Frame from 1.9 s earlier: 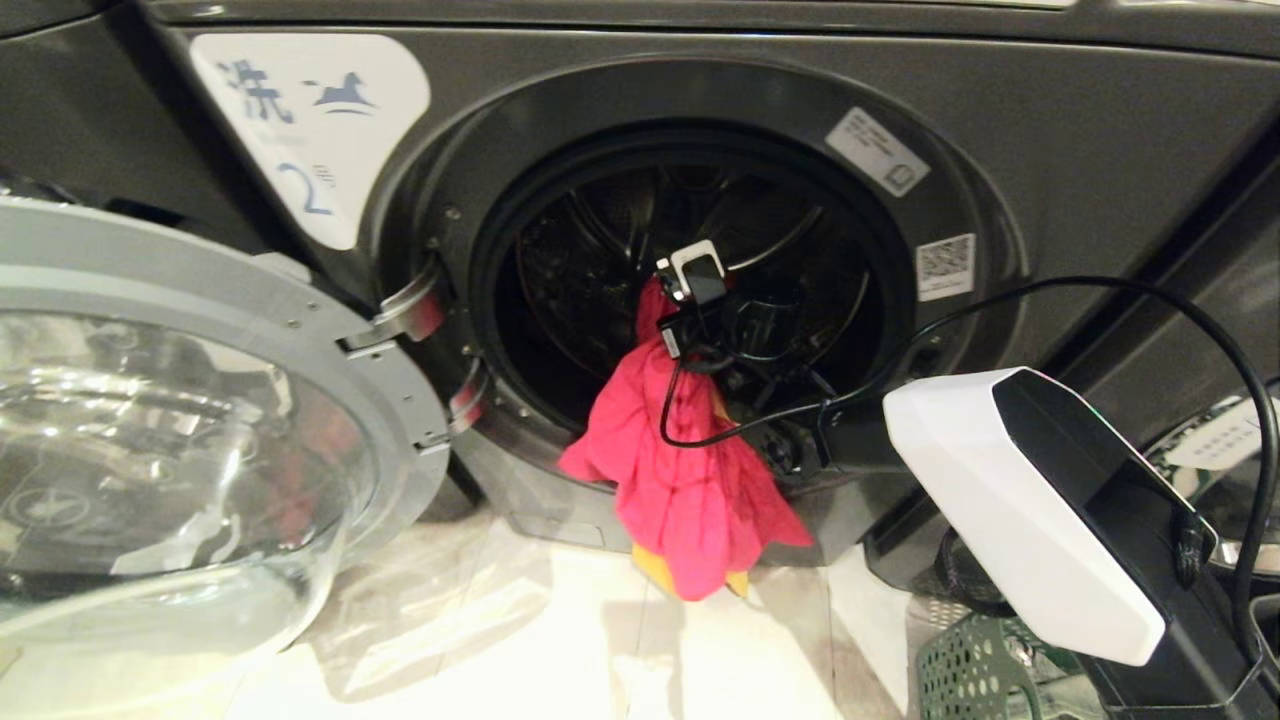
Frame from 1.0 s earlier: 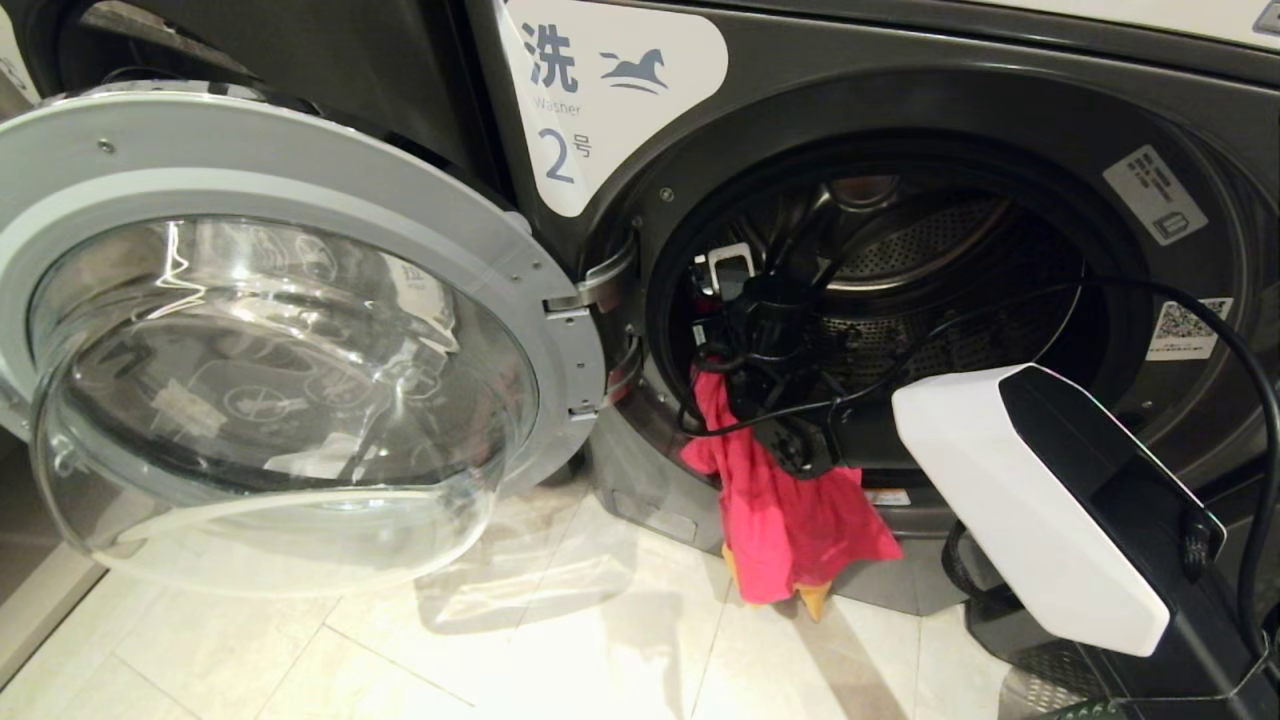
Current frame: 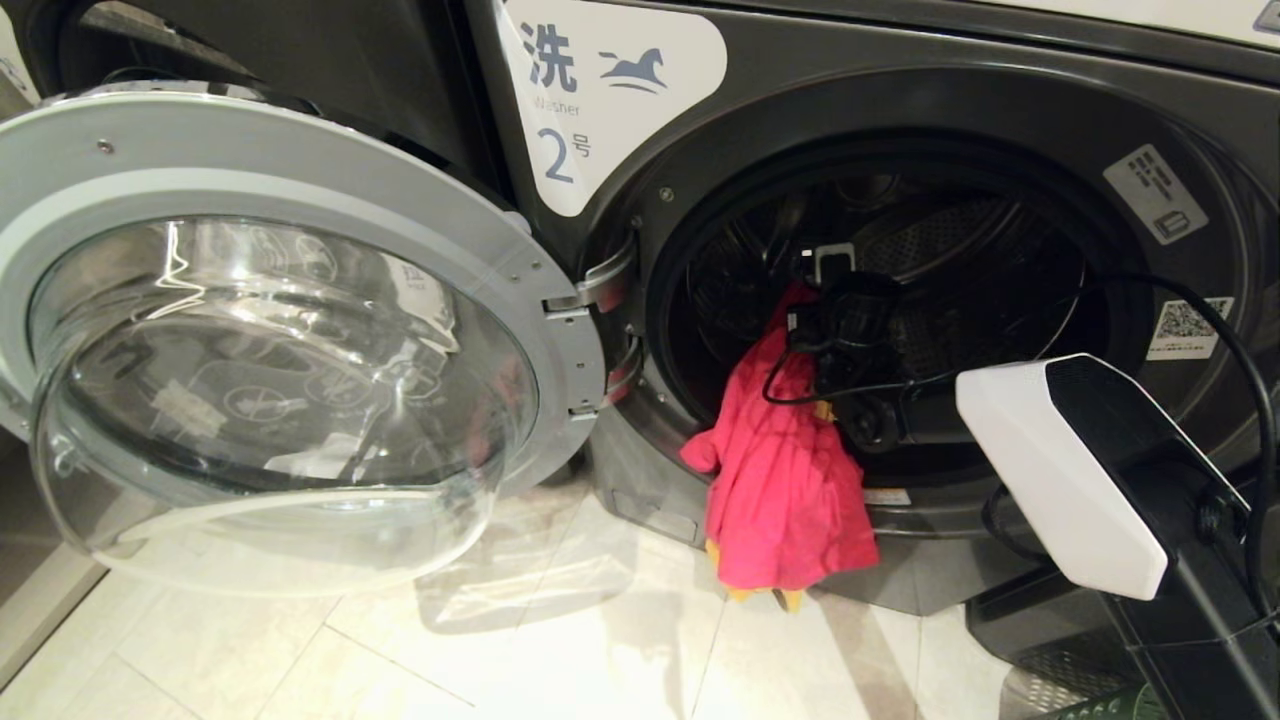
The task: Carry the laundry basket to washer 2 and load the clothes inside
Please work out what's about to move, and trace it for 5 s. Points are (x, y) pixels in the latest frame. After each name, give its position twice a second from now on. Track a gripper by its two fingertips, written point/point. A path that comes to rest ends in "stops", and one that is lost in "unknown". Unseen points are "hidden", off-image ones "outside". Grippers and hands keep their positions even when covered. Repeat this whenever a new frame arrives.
red garment: (782, 456) (793, 436) (804, 416) (803, 426) (801, 436) (800, 446) stops
robot's right gripper: (829, 286)/(840, 285) (860, 238)/(872, 238) (876, 211)/(889, 211) (853, 259)/(865, 258) (830, 276)/(879, 276) (810, 306)/(879, 304) (810, 379)/(896, 367) (798, 441)/(893, 440) (773, 460)/(859, 483) (752, 459)/(829, 482) (760, 462)/(828, 485)

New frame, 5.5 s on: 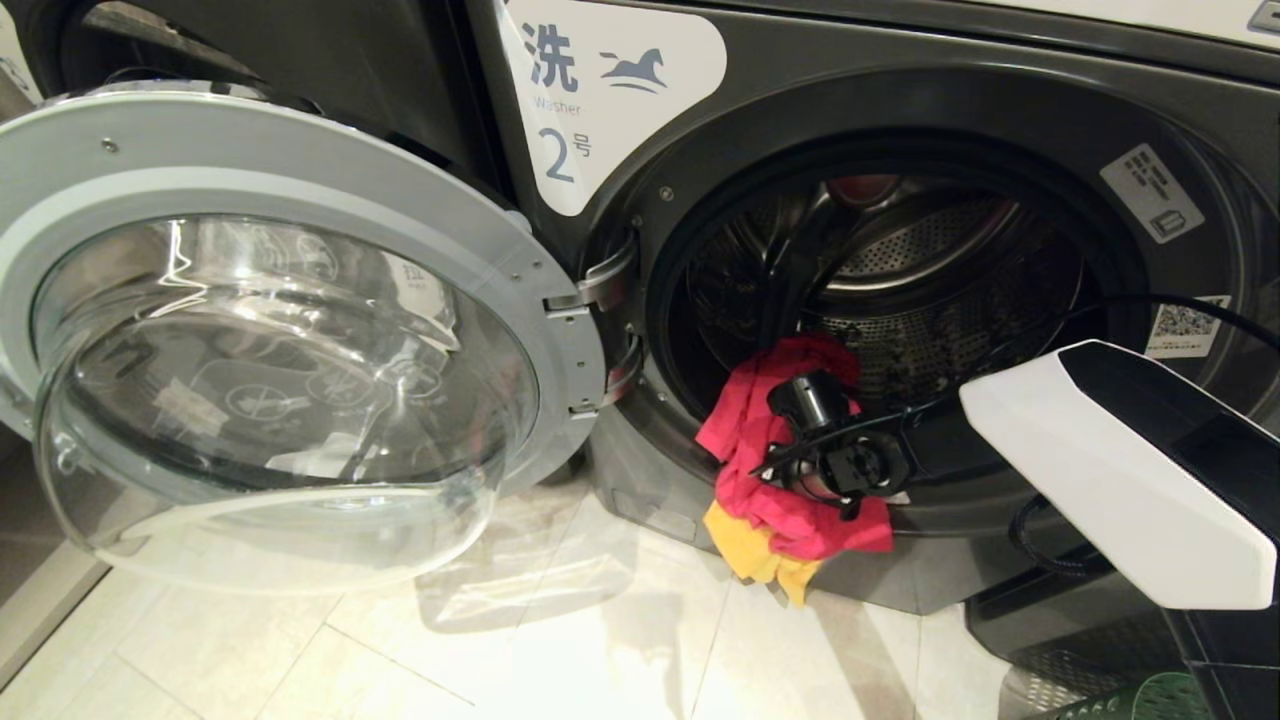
red garment: (796, 446) (791, 436) (785, 419) (774, 380) (779, 347) (784, 336) (785, 348) (787, 357) stops
yellow garment: (778, 510) (781, 507) (785, 503) stops
robot's right gripper: (780, 463)/(813, 474) (802, 430)/(811, 433) (806, 393)/(815, 396) (805, 321)/(814, 323) (816, 278)/(825, 278) (811, 273)/(842, 275) (791, 309)/(851, 314) (783, 363)/(855, 367) (777, 423)/(859, 440) (772, 460)/(852, 482) (748, 466)/(822, 487)

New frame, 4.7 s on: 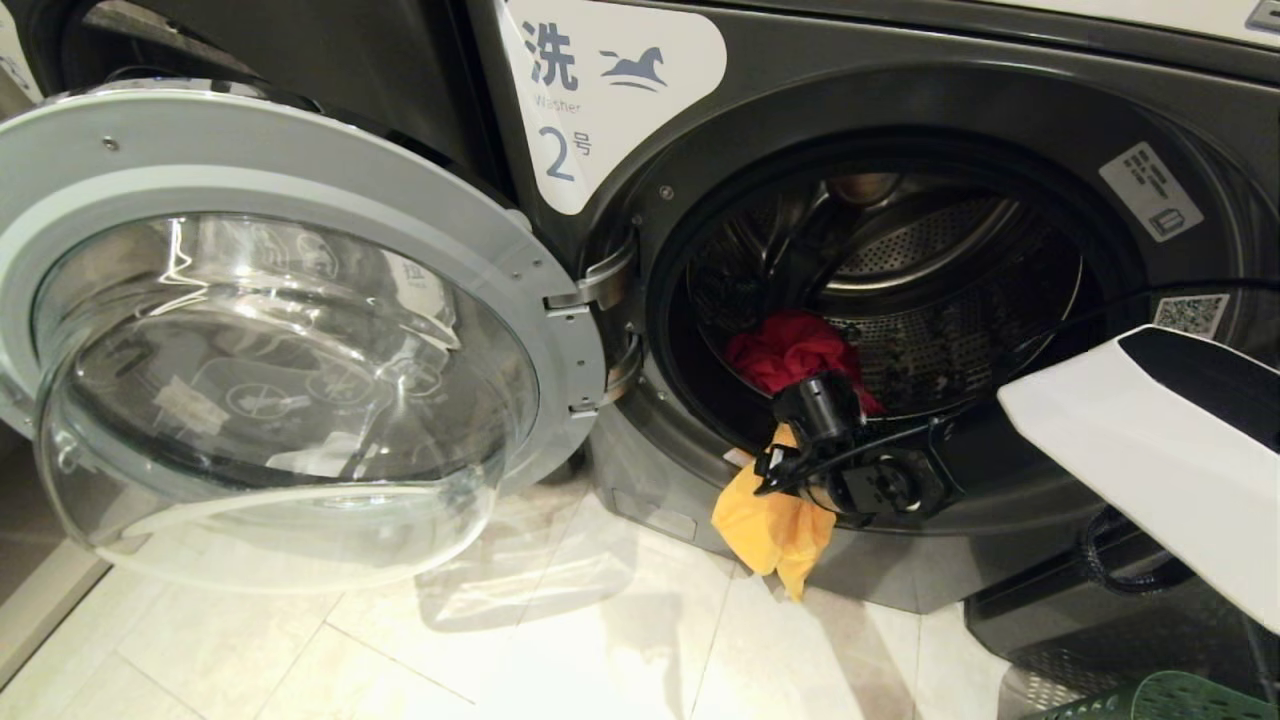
yellow garment: (788, 494) (788, 492) (788, 491) (796, 465) (810, 422) (823, 380) (831, 364) (836, 362) stops
robot's right gripper: (760, 459)/(838, 482) (748, 468)/(812, 486) (777, 481)/(782, 483) (806, 421)/(813, 423) (828, 250)/(835, 251) (815, 246)/(853, 248) (802, 257)/(867, 260) (796, 264)/(872, 267) (799, 282)/(876, 287) (805, 273)/(887, 281) (803, 267)/(885, 275)

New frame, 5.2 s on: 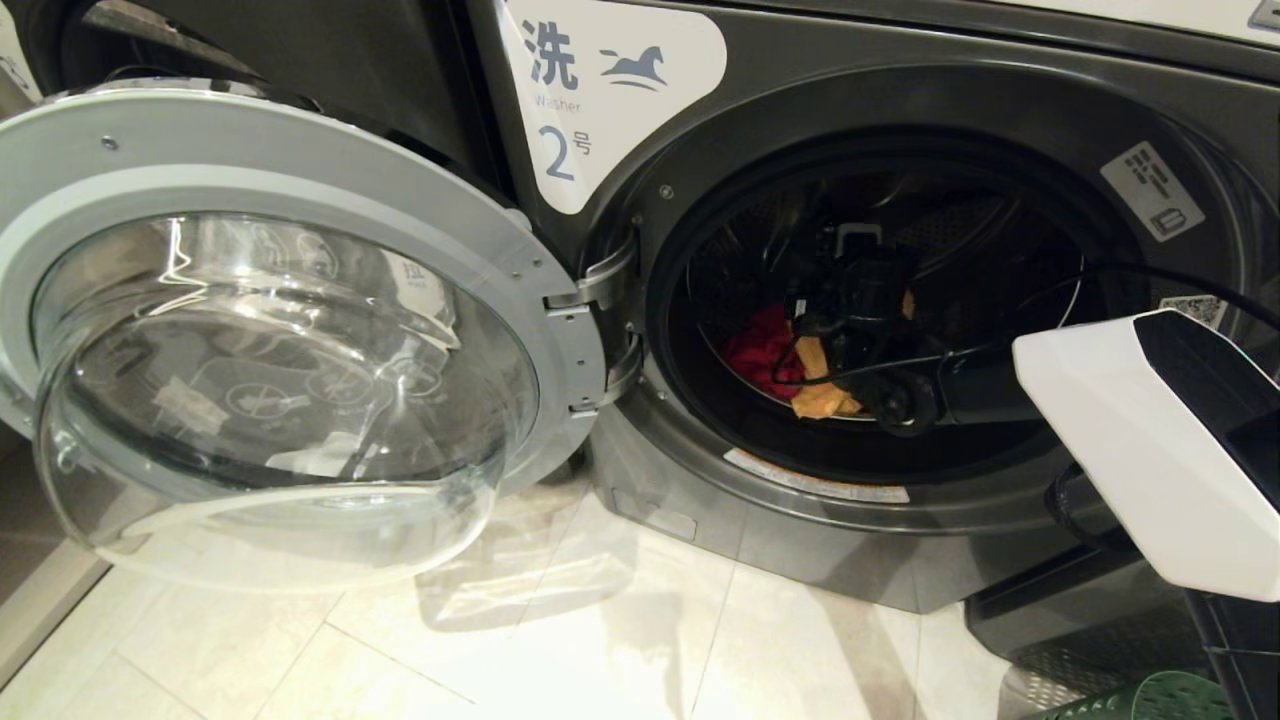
robot's right gripper: (799, 283)/(881, 288) (797, 295)/(878, 298) (800, 294)/(882, 296) (780, 344)/(857, 356) (795, 312)/(873, 336) (798, 321)/(879, 340) (790, 301)/(874, 312) (784, 363)/(875, 369) (842, 487)/(906, 480) (987, 561)/(991, 560) (1085, 580)/(1089, 579)

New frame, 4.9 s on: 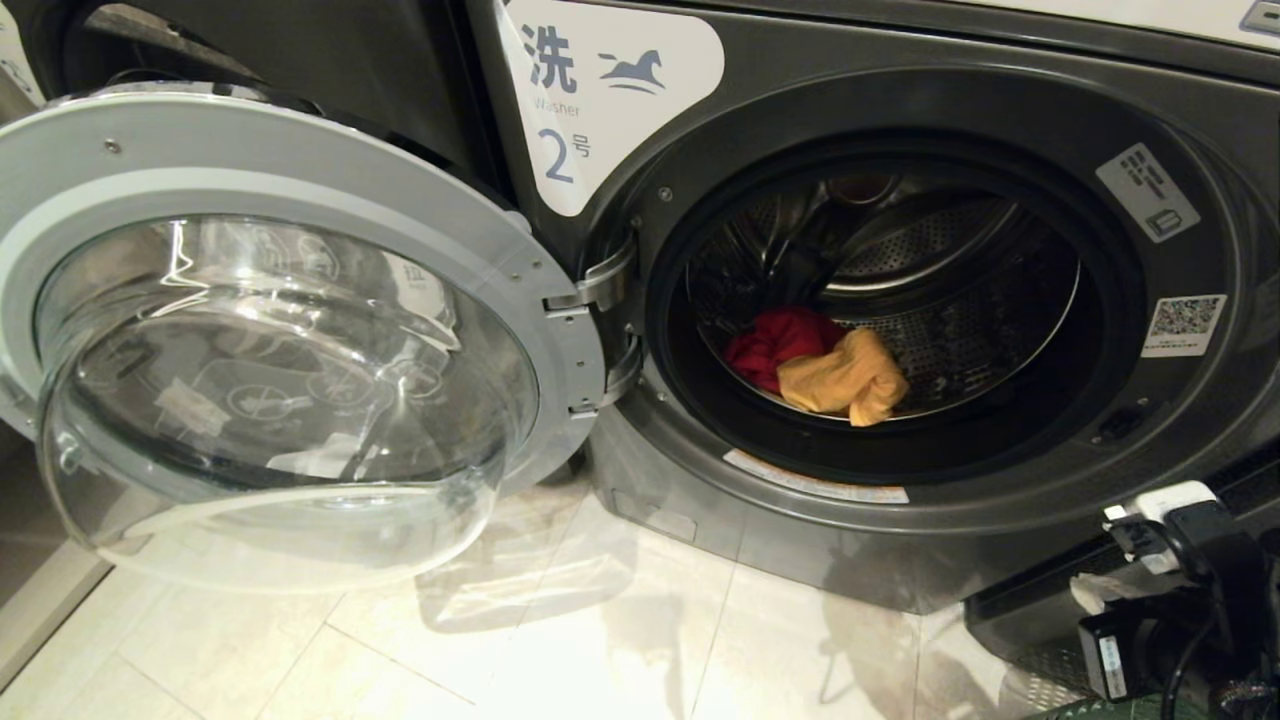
red garment: (782, 352) (645, 346) (478, 378) (361, 417) (252, 458) stops
yellow garment: (842, 376) (699, 361) (527, 379) (415, 412) (312, 446) stops
green laundry basket: (1130, 714) (1051, 671) (957, 624) (881, 600) (808, 580) (808, 580) (808, 580) (808, 580) (808, 580) (811, 580) (821, 578)
grey garment: hidden (1028, 684) (900, 633) (822, 604) (752, 578) stops
robot's right gripper: (1080, 578)/(1085, 577) (1100, 584)/(1105, 583) (1116, 614)/(1121, 613) (1095, 609)/(1099, 608) (960, 567)/(964, 566) (899, 546)/(902, 545) (864, 522)/(867, 522) (850, 517)/(853, 517) (829, 526)/(832, 526) (871, 515)/(873, 515) (883, 513)/(885, 513)

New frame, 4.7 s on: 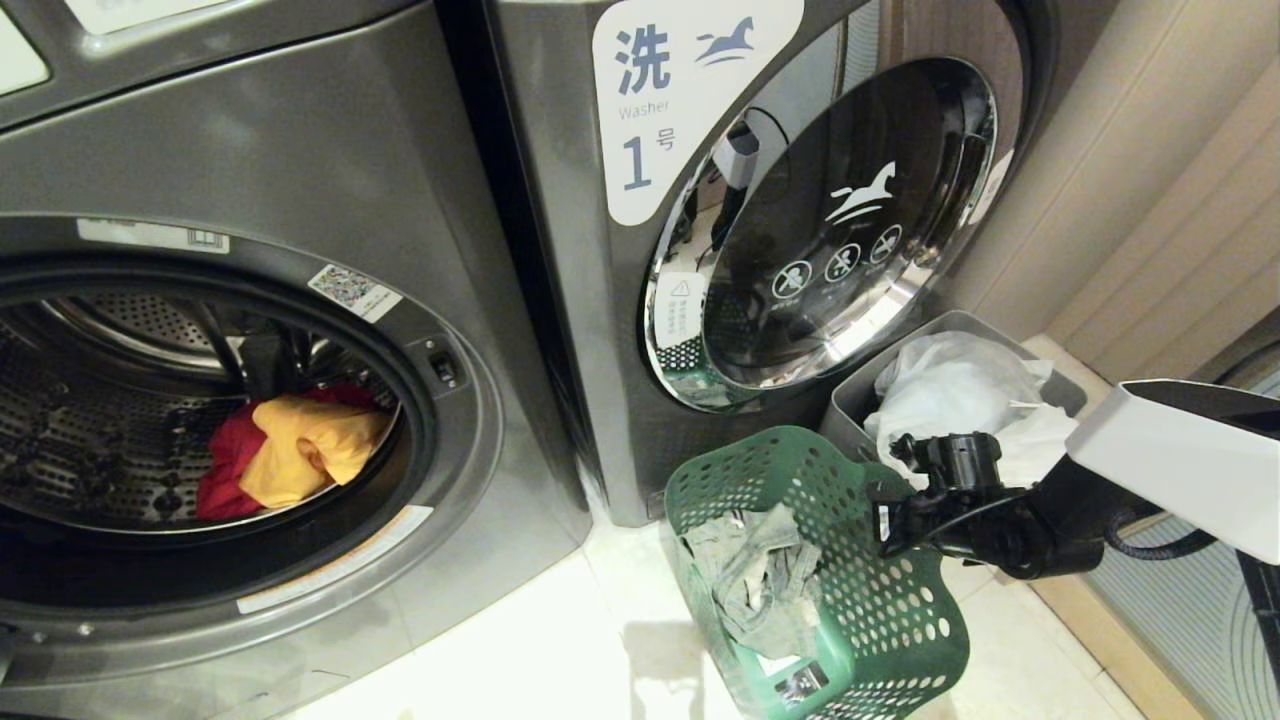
red garment: (252, 458) (252, 458) (252, 458) (249, 459) (309, 434) (424, 386) (438, 382) stops
yellow garment: (312, 446) (312, 446) (312, 446) (309, 447) (366, 427) (476, 386) (490, 382) stops
green laundry basket: (816, 580) (824, 576) (824, 576) (821, 575) (863, 588) (945, 611) (958, 610) stops
grey garment: (756, 576) (758, 574) (758, 574) (755, 573) (787, 586) (853, 609) (866, 608) stops
robot's right gripper: (888, 514)/(891, 514) (879, 508)/(882, 508) (859, 523)/(861, 522) (855, 525)/(857, 525) (859, 525)/(861, 524) (889, 529)/(891, 528) (954, 571)/(957, 571) (932, 598)/(949, 595) (887, 588)/(927, 582) (873, 594)/(922, 592) (862, 574)/(914, 588)

